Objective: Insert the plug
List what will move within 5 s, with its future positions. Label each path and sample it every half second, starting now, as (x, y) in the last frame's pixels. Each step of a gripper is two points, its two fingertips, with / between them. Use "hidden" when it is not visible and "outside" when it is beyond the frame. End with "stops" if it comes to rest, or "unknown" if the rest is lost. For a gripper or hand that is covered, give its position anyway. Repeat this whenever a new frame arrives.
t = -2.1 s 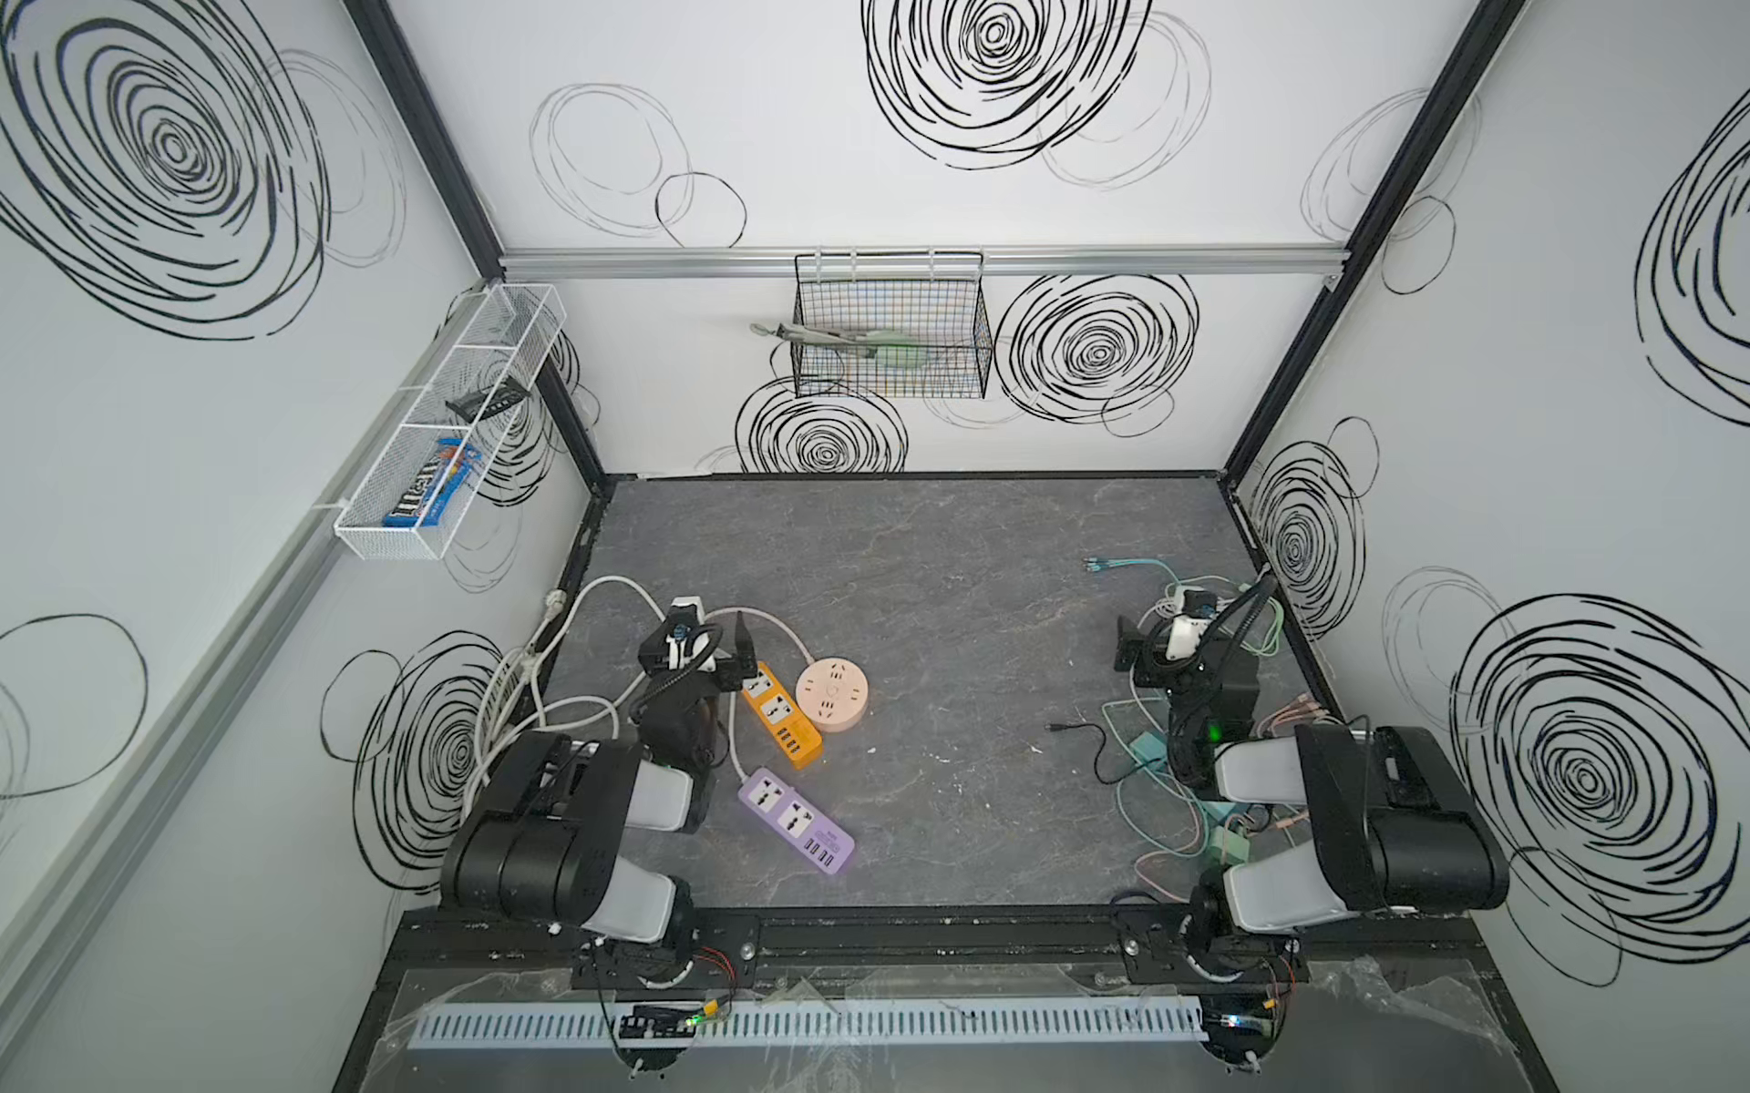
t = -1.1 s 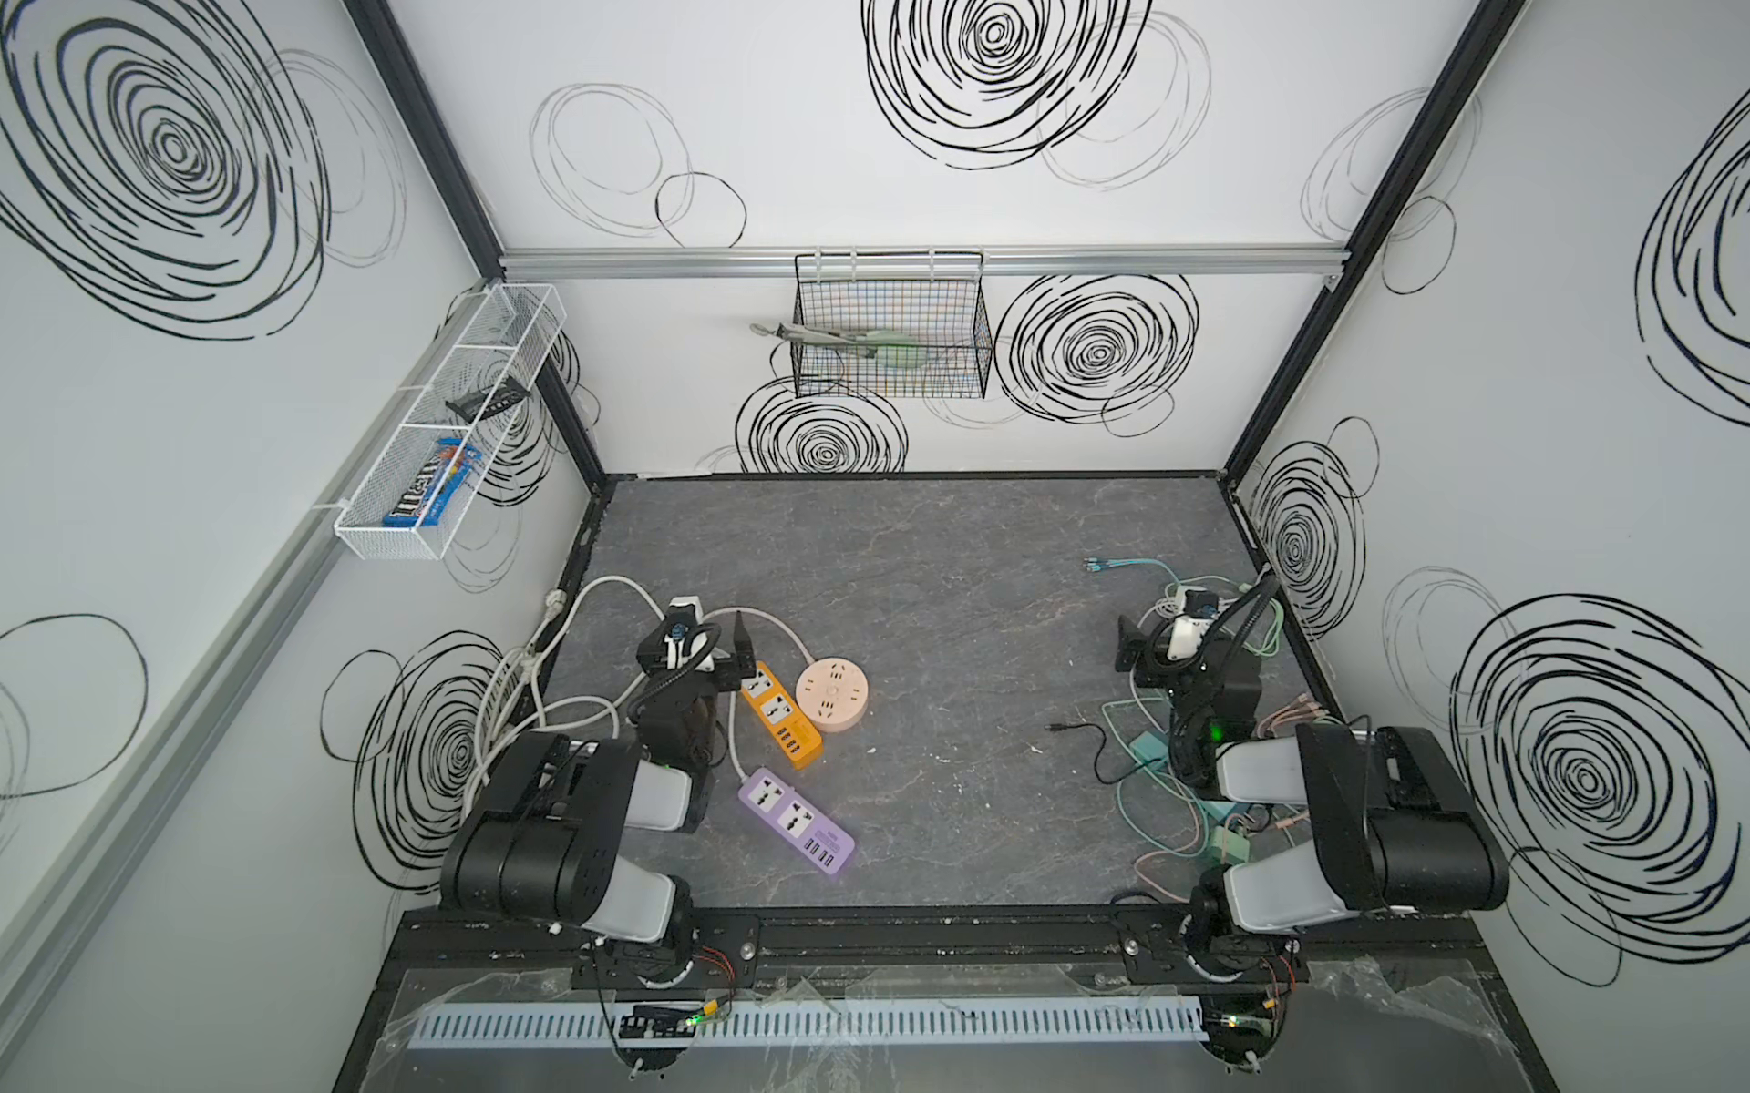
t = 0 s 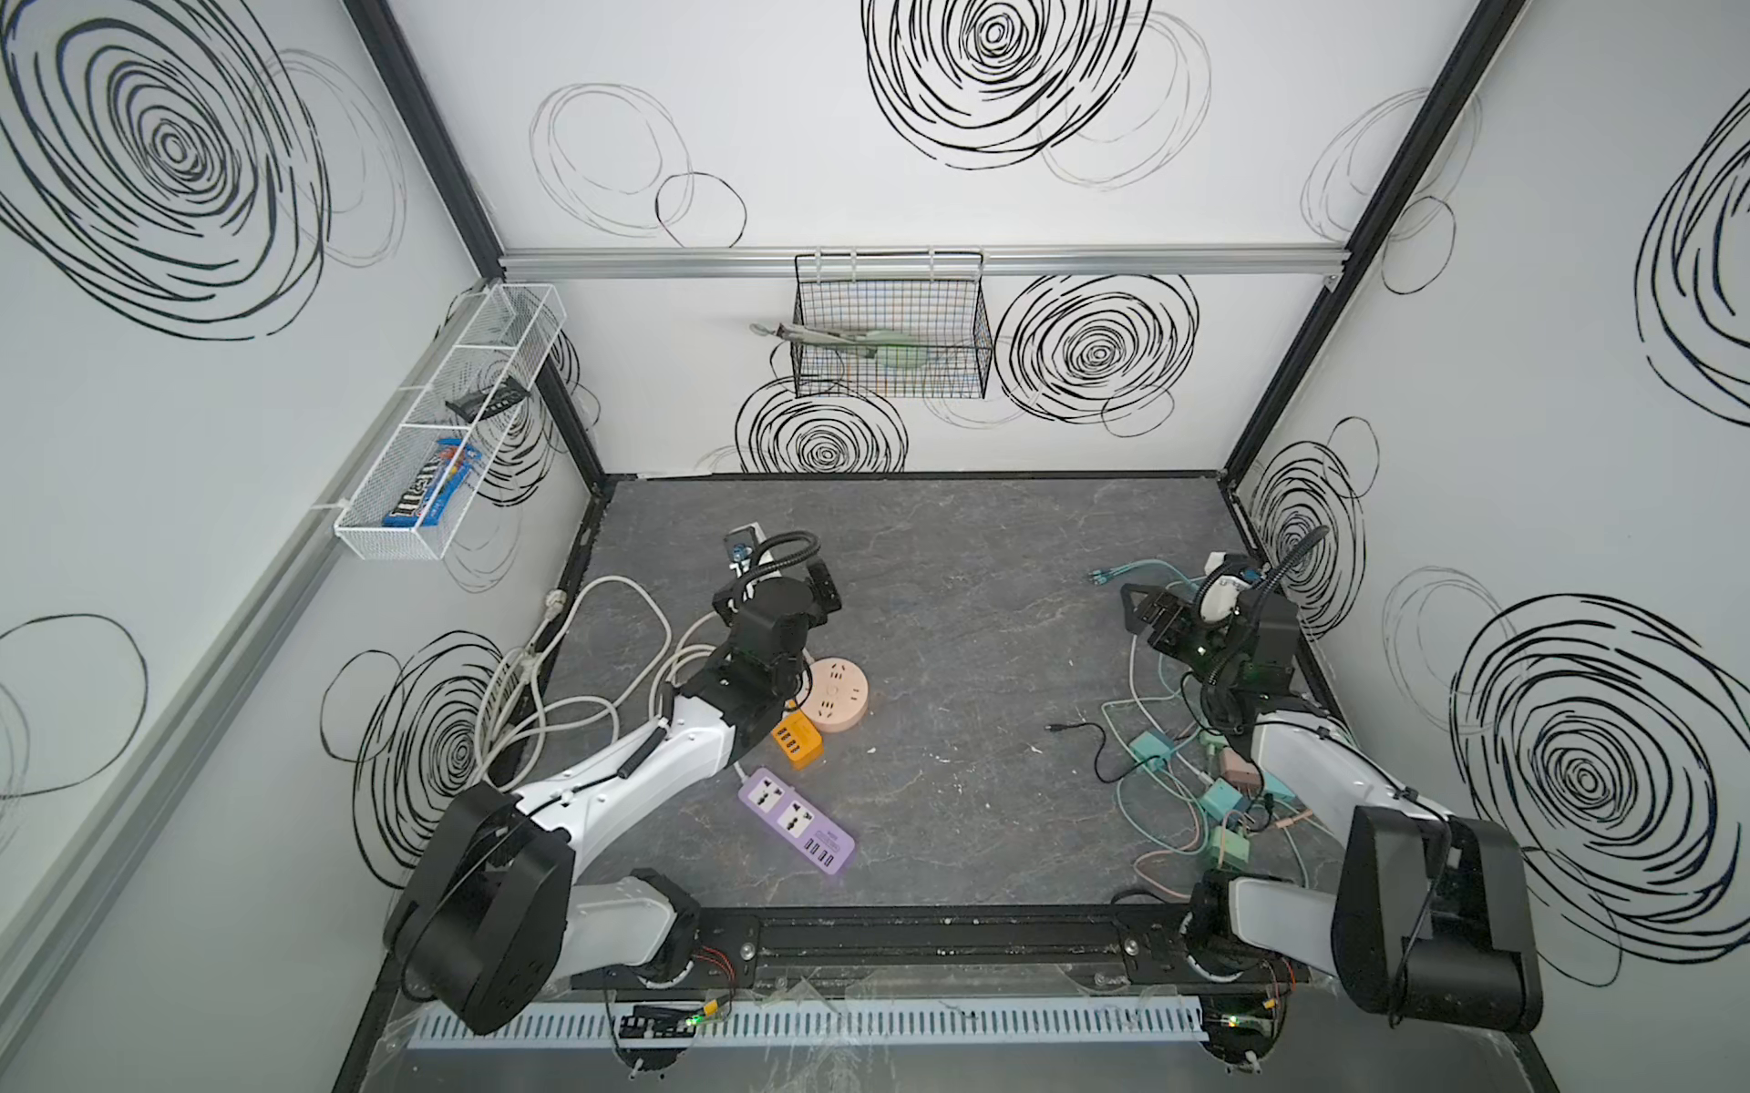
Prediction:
round pink power socket: (831, 694) (831, 694) (843, 700) (854, 705) (924, 708) (937, 698) (935, 697) (935, 697) (935, 696) (930, 680) (932, 667)
left gripper: (760, 557)/(820, 560) (815, 623)/(856, 637) (823, 655)/(871, 658) (831, 687)/(886, 680) (900, 697)/(949, 689) (889, 664)/(929, 671) (848, 618)/(878, 650) (839, 612)/(867, 650) (839, 612)/(864, 650) stops
right gripper: (1124, 587)/(1154, 631) (1061, 659)/(1086, 700) (1045, 649)/(1070, 688) (1029, 640)/(1054, 677) (1020, 637)/(1045, 672) (989, 639)/(1014, 675) (941, 653)/(968, 689) (922, 675)/(955, 711) (920, 680)/(959, 716) (903, 707)/(947, 748) (916, 697)/(960, 732)

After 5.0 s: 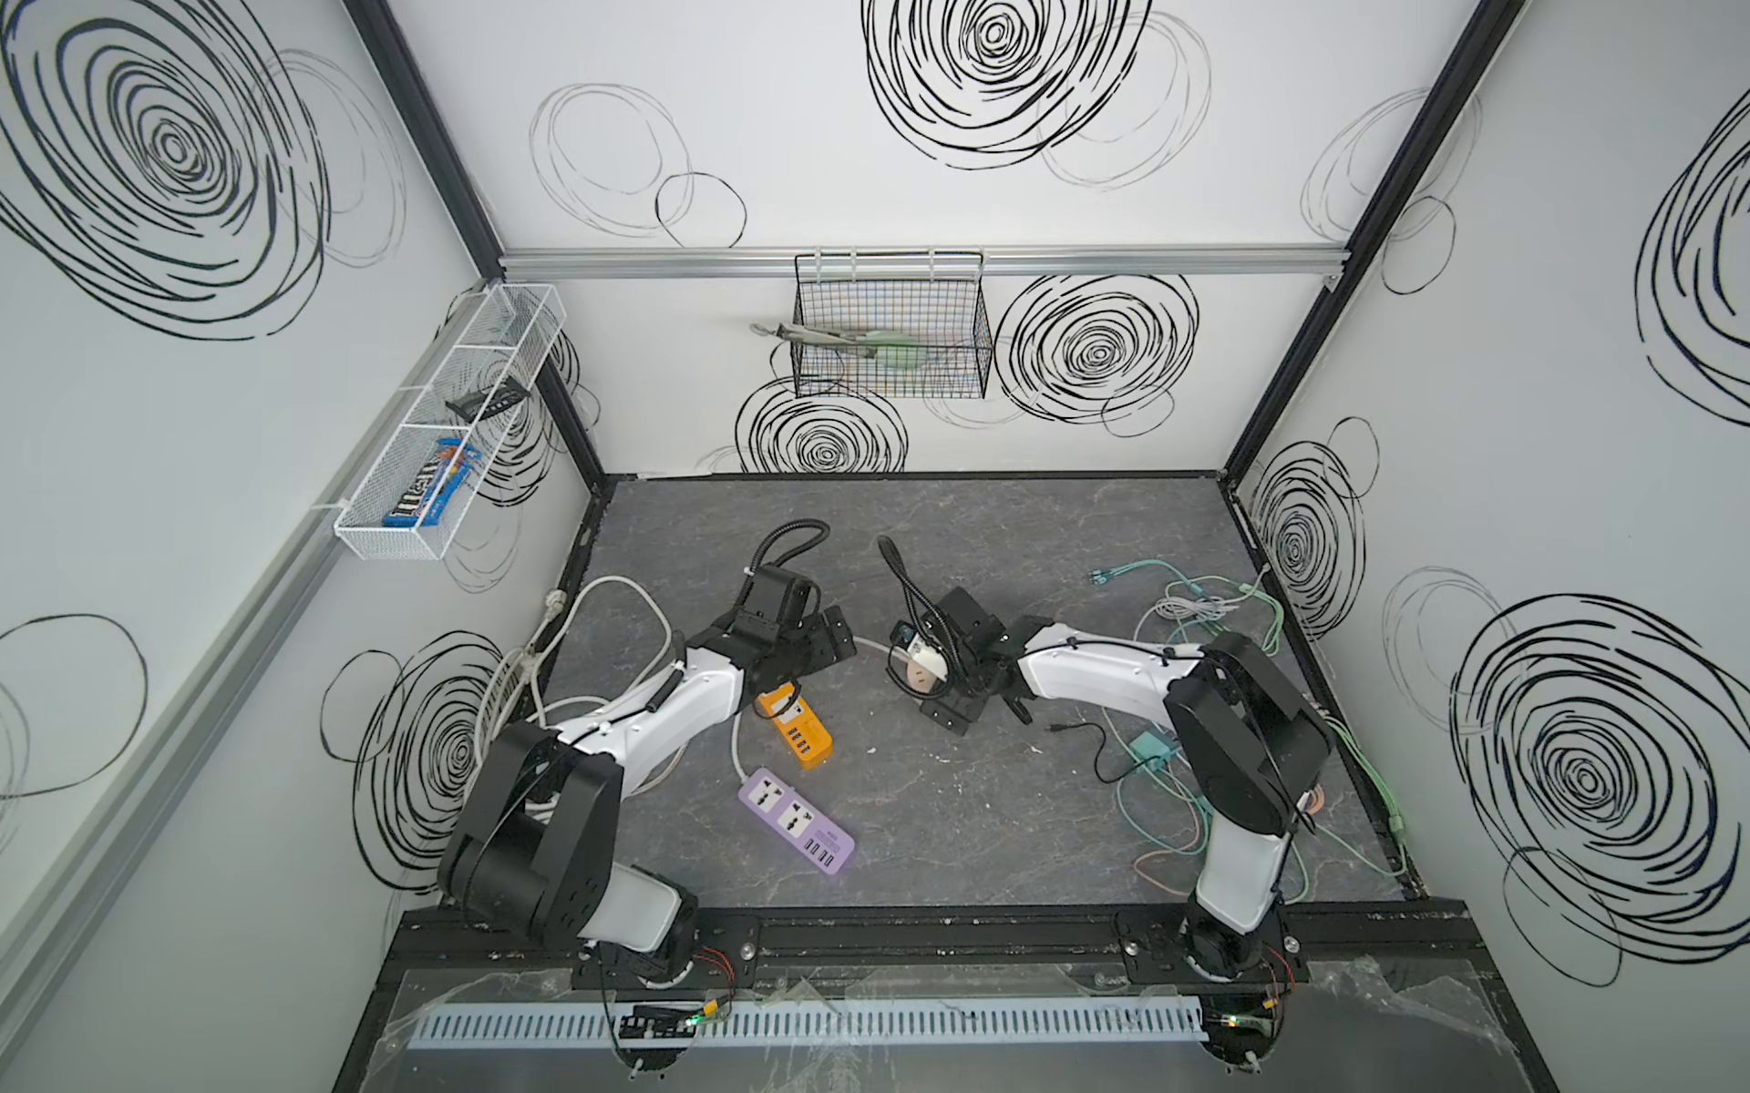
left gripper: (831, 615)/(853, 656) (834, 612)/(856, 653) (850, 612)/(872, 653) (875, 616)/(889, 657) (885, 617)/(894, 660) (884, 615)/(893, 659) (881, 613)/(889, 657) (879, 612)/(887, 656) (888, 614)/(895, 658) stops
right gripper: (916, 697)/(960, 732) (922, 667)/(960, 700) (941, 669)/(976, 708) (1043, 640)/(1052, 681) (1140, 643)/(1131, 679) (1168, 675)/(1158, 701) (1168, 661)/(1159, 683) (1168, 597)/(1163, 619) (1123, 542)/(1125, 563) (1059, 562)/(1065, 583) (1069, 595)/(1074, 619)

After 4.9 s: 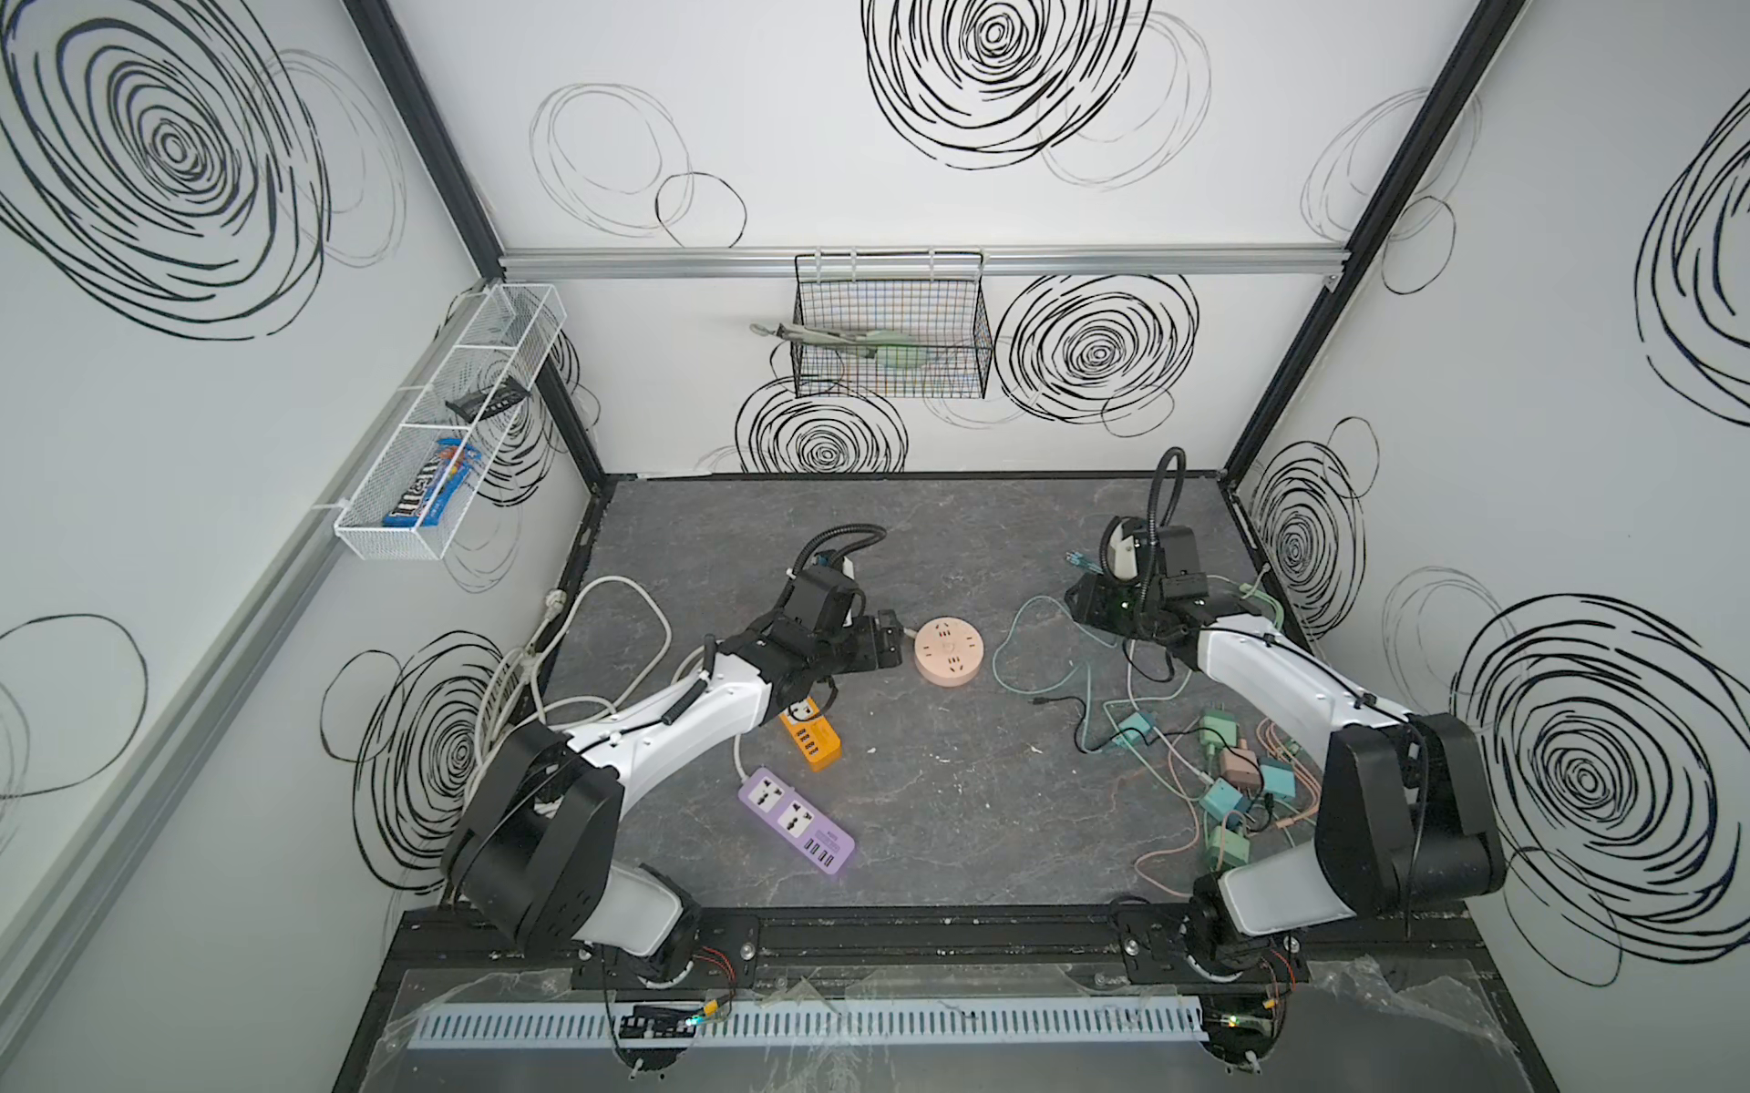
teal charger plug with cable: (1132, 730) (1132, 730) (1132, 730) hidden (1113, 721) (1107, 705) (1083, 741) (1066, 727) (1048, 713) (1031, 700) (993, 712)
left gripper: (897, 618)/(902, 664) (894, 618)/(900, 664) (897, 620)/(900, 667) (897, 623)/(900, 669) (894, 623)/(897, 669) (894, 620)/(900, 667) (902, 620)/(908, 667) (929, 656)/(925, 701) (955, 691)/(942, 736) (982, 727)/(960, 771) (1004, 734)/(969, 766)
right gripper: (1066, 593)/(1072, 612) (1077, 604)/(1080, 645) (1099, 672)/(1107, 713) (1053, 700)/(1061, 735) (1083, 659)/(1088, 686) (1113, 650)/(1116, 675) (1066, 675)/(1077, 697) (1050, 677)/(1061, 698) (1034, 679)/(1045, 699) (1017, 680)/(1028, 700) (1053, 636)/(1062, 664)

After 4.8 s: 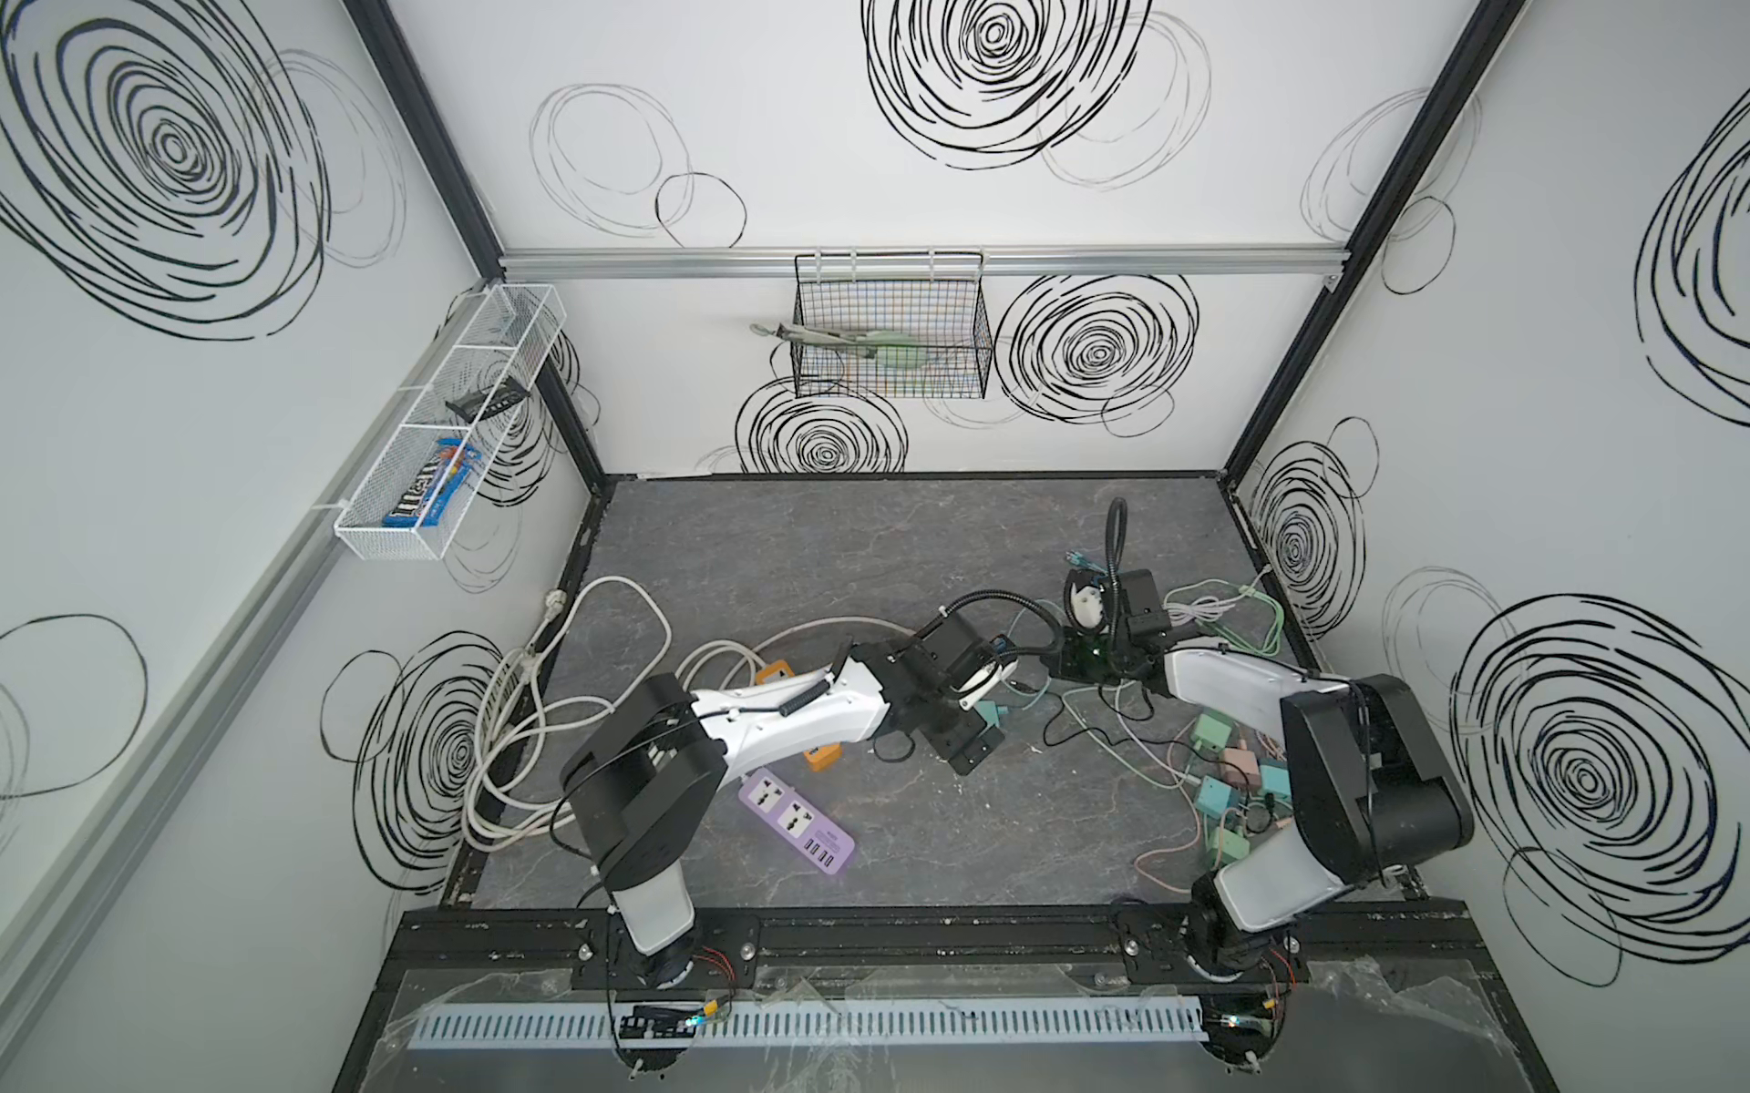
teal charger plug with cable: (990, 713) (1000, 709) (1003, 708) (996, 702) (993, 685) (996, 672) (1010, 681) (1017, 685) (1007, 681) (1015, 682) (1017, 658)
left gripper: (1003, 735)/(968, 771) (1006, 731)/(970, 758) (1014, 726)/(974, 749) (1004, 717)/(971, 740) (999, 694)/(974, 716) (1003, 673)/(984, 693) (1012, 678)/(995, 699) (1017, 680)/(1000, 702) (1007, 673)/(990, 692) (1014, 678)/(997, 700) (1008, 676)/(988, 708)
right gripper: (1045, 650)/(1053, 675) (1069, 607)/(1079, 642) (1090, 600)/(1103, 640) (1082, 609)/(1096, 647) (1059, 616)/(1075, 652) (1039, 625)/(1056, 661) (1028, 643)/(1040, 679) (1019, 656)/(1030, 688) (1004, 664)/(1015, 686) (1012, 665)/(1020, 690) (1018, 644)/(1026, 666)

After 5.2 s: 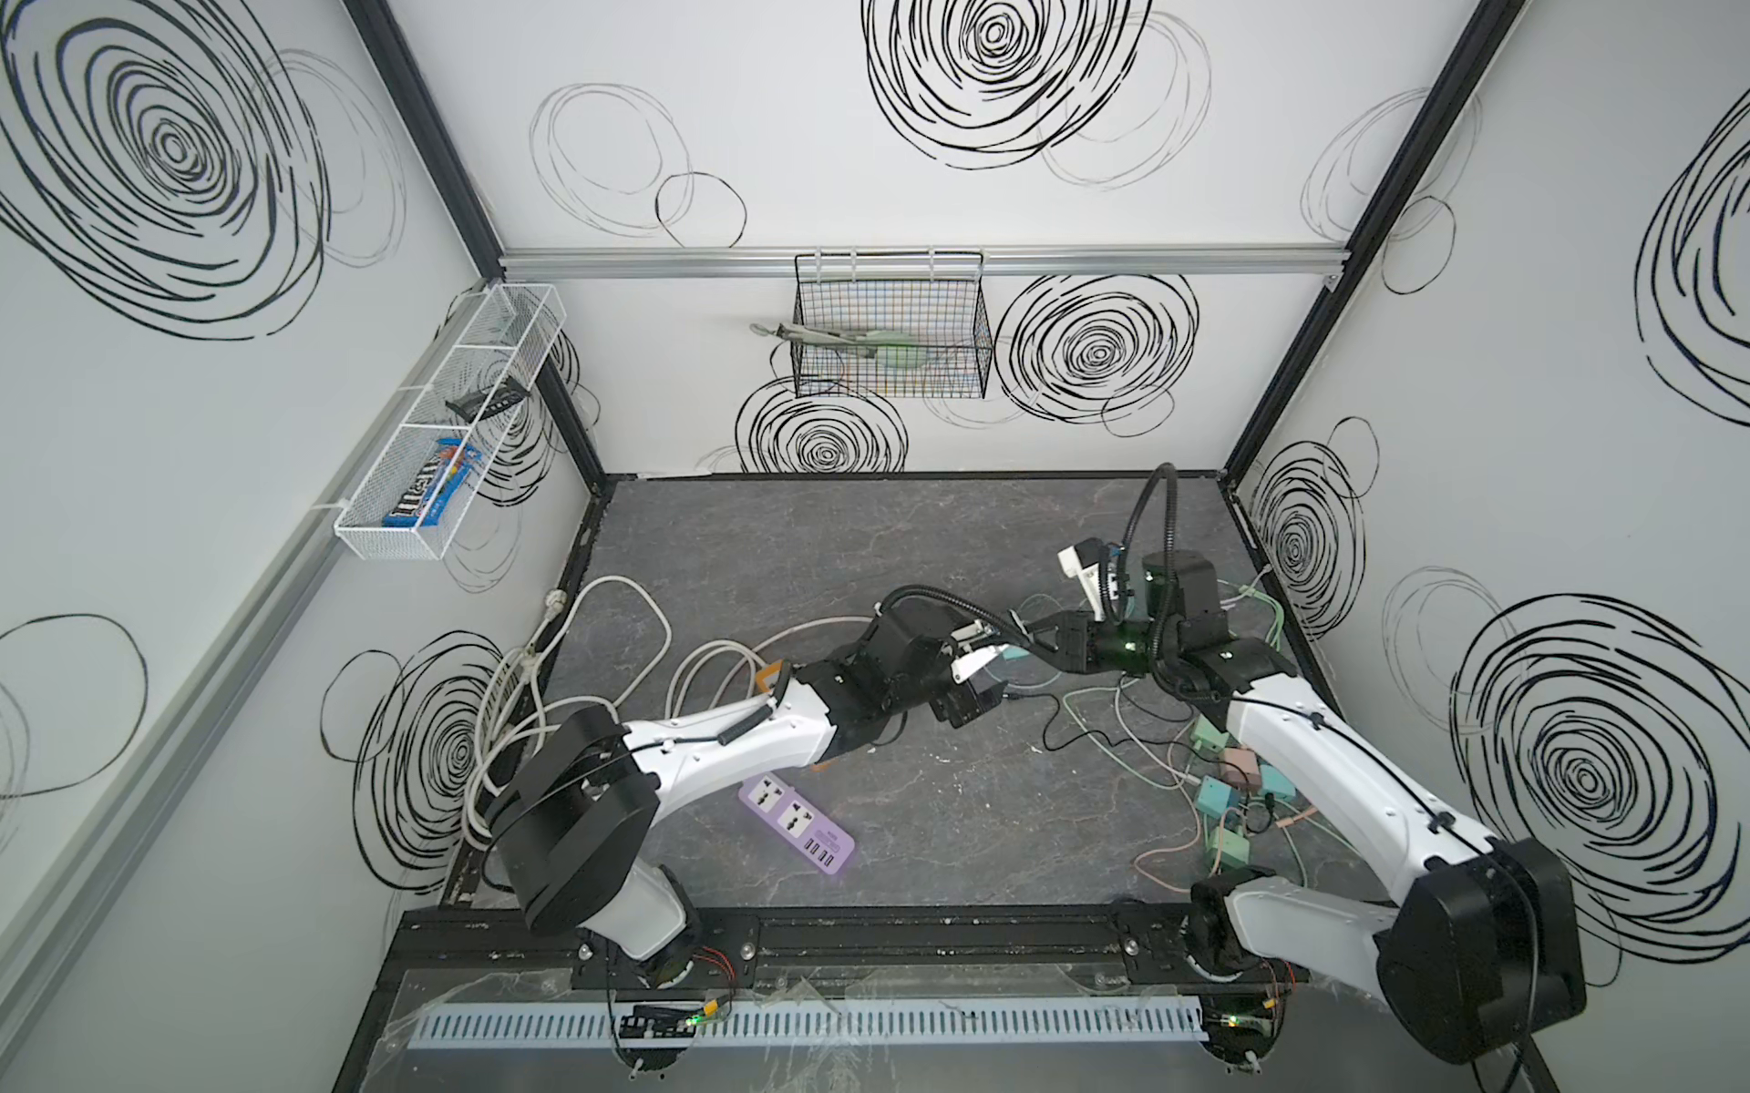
teal charger plug with cable: (1017, 650) (1065, 625) (1091, 655) (1094, 672) (1088, 637) (1009, 506) (945, 582) (948, 611) (945, 618) stops
left gripper: (1006, 675)/(984, 710) (1022, 677)/(1000, 718) (1052, 627)/(1037, 664) (1064, 609)/(1045, 645) (1042, 566)/(1031, 590) (793, 467)/(782, 481) (762, 501)/(751, 519) (749, 522)/(738, 541) stops
right gripper: (1020, 637)/(1028, 659) (1068, 617)/(1073, 639) (1094, 647)/(1097, 669) (1097, 661)/(1099, 683) (1091, 628)/(1094, 650) (1014, 497)/(1017, 519) (948, 569)/(958, 591) (945, 600)/(962, 614) (939, 607)/(959, 621) stops

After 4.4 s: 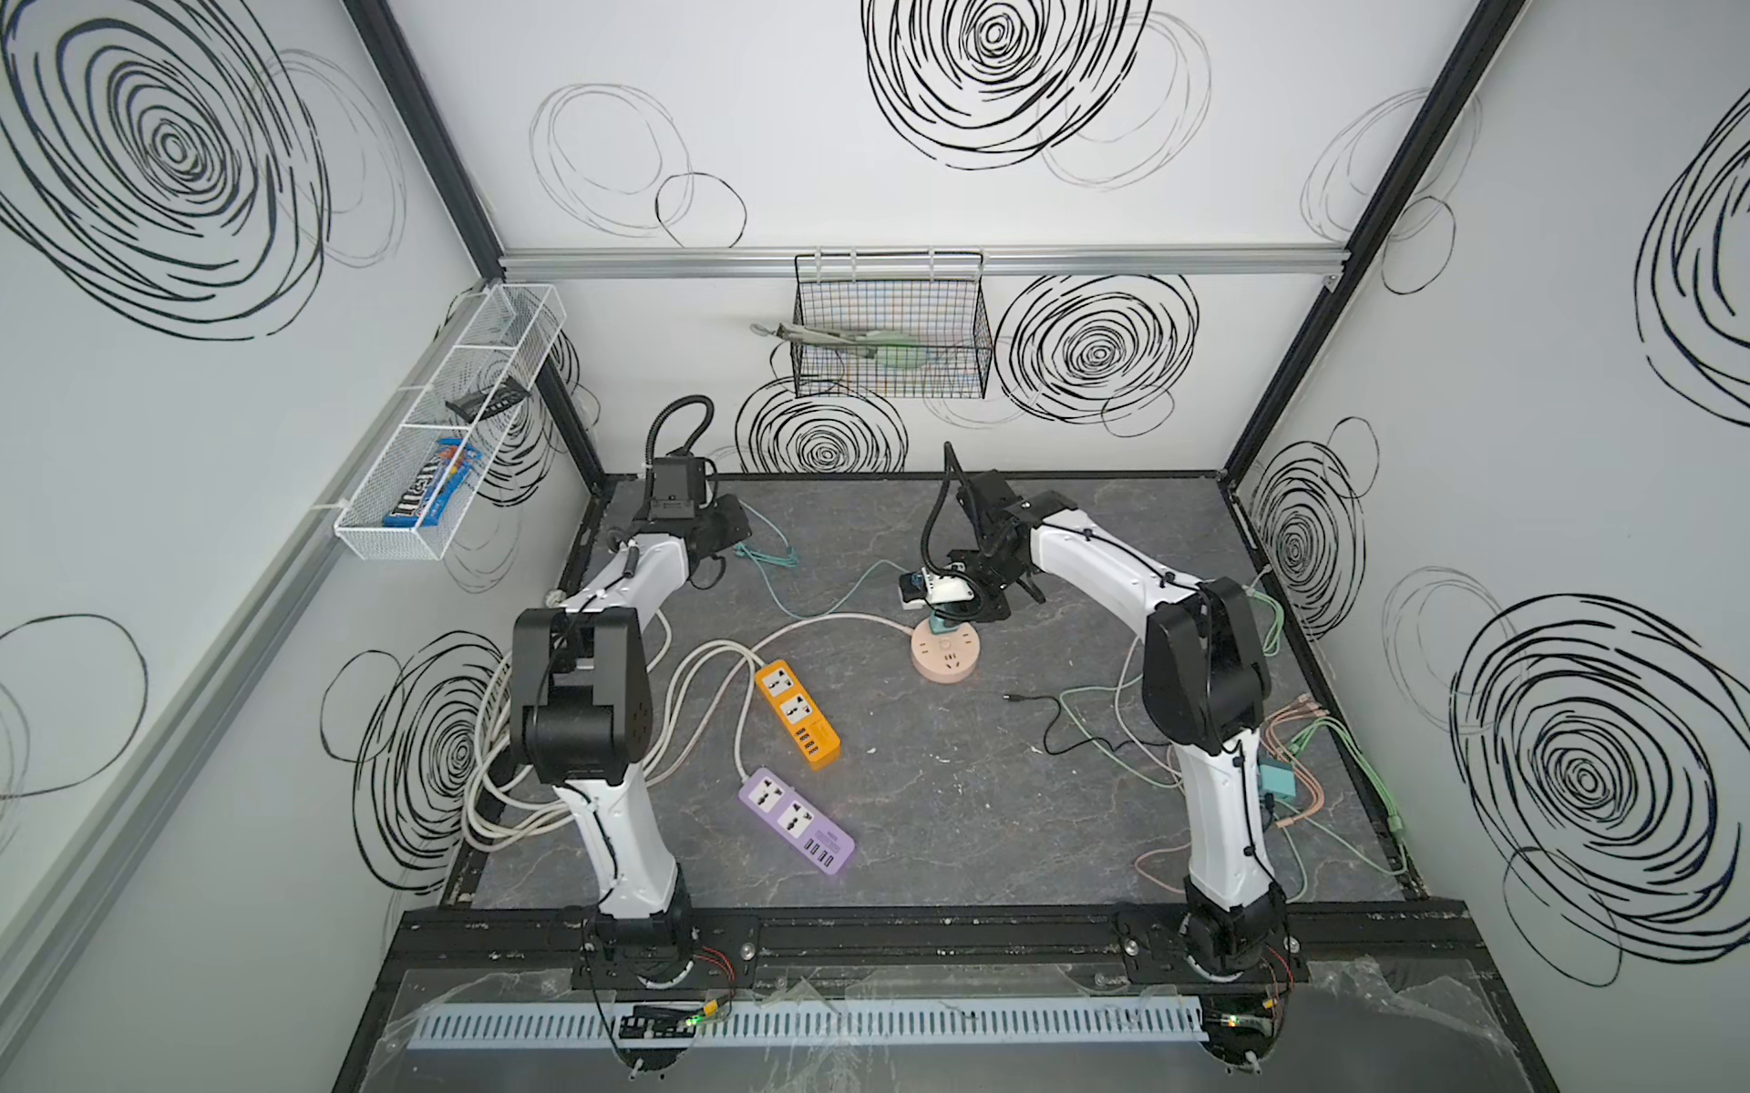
left gripper: (749, 522)/(738, 541) (750, 525)/(739, 544) (752, 529)/(741, 548) (754, 530)/(743, 549) (755, 530)/(744, 549) (739, 509)/(729, 533) (732, 498)/(724, 521) (729, 490)/(720, 516) (731, 496)/(740, 532) (761, 524)/(783, 567) (781, 553)/(803, 597)
right gripper: (932, 609)/(954, 623) (929, 612)/(951, 624) (926, 614)/(947, 625) (927, 626)/(951, 637) (930, 636)/(954, 647) (925, 626)/(950, 636) (926, 604)/(955, 623) (977, 604)/(1011, 635) (1037, 586)/(1055, 626) (1057, 625)/(1066, 665) (1054, 679)/(1064, 717)

